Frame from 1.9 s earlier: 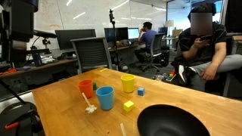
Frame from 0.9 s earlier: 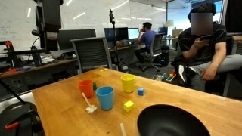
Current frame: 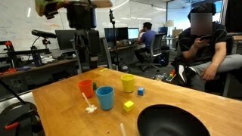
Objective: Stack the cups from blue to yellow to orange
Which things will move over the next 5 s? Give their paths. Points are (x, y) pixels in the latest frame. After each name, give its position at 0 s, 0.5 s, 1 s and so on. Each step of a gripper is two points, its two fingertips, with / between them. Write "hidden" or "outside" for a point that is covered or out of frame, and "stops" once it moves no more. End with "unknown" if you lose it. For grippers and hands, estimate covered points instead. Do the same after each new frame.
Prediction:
blue cup: (105, 98) (105, 98) (105, 98) (105, 98) (105, 98) (105, 98) (106, 98) (104, 98) (99, 88) (103, 69) (111, 56)
gripper: (93, 69)/(83, 63) (101, 77)/(93, 70) (103, 89)/(98, 80) (108, 97)/(104, 87) (108, 102)/(104, 91) (108, 103)/(105, 96) (107, 99)/(107, 98) (107, 98)/(107, 98) (99, 92)/(99, 92) (106, 66)/(105, 66) (115, 51)/(114, 51)

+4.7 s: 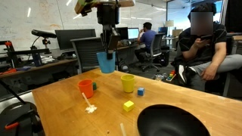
blue cup: (106, 62) (113, 52) (118, 56) (122, 61) (126, 65) (127, 68) (128, 70) (128, 72) (127, 73) (126, 75) (128, 79)
gripper: (110, 60)/(109, 60) (117, 49)/(117, 49) (127, 53)/(126, 52) (130, 62)/(130, 62) (129, 64)/(129, 63) (131, 67)/(130, 67) (132, 69)/(131, 69) (132, 72)/(131, 72) (129, 72)/(128, 72) (128, 74)/(127, 72) (132, 75)/(125, 70)

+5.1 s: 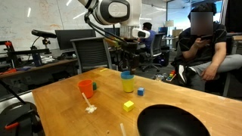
blue cup: (128, 80) (128, 80) (128, 80) (128, 80) (128, 80) (128, 79) (126, 76) (121, 73) (110, 72) (99, 67) (91, 62)
yellow cup: (128, 83) (128, 83) (128, 83) (128, 83) (128, 83) (128, 82) (126, 80) (121, 76) (111, 75) (100, 70) (92, 65)
gripper: (132, 75)/(125, 69) (130, 73)/(122, 66) (130, 73)/(122, 67) (132, 80)/(125, 72) (133, 85)/(128, 80) (131, 83)/(130, 82) (131, 82)/(131, 81) (127, 76)/(126, 75) (115, 73)/(114, 73) (104, 68)/(103, 68) (96, 61)/(95, 61)

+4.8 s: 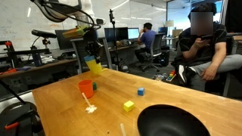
blue cup: (93, 63) (87, 61) (85, 65) (83, 69) (81, 73) (81, 73) (81, 74) (82, 77) (84, 79) (84, 82) (84, 83)
yellow cup: (94, 66) (88, 64) (86, 68) (84, 72) (82, 76) (82, 76) (81, 77) (83, 80) (84, 82) (85, 85) (85, 87)
gripper: (99, 63)/(98, 63) (93, 61)/(92, 61) (89, 64)/(89, 64) (89, 68)/(88, 68) (87, 73)/(86, 73) (86, 74)/(85, 73) (87, 75)/(86, 75) (91, 75)/(90, 75) (91, 80)/(90, 80) (91, 82)/(89, 81) (95, 82)/(86, 79)

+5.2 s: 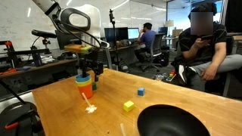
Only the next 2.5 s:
gripper: (96, 81)/(85, 78) (98, 71)/(85, 69) (98, 62)/(87, 60) (99, 59)/(89, 58) stops

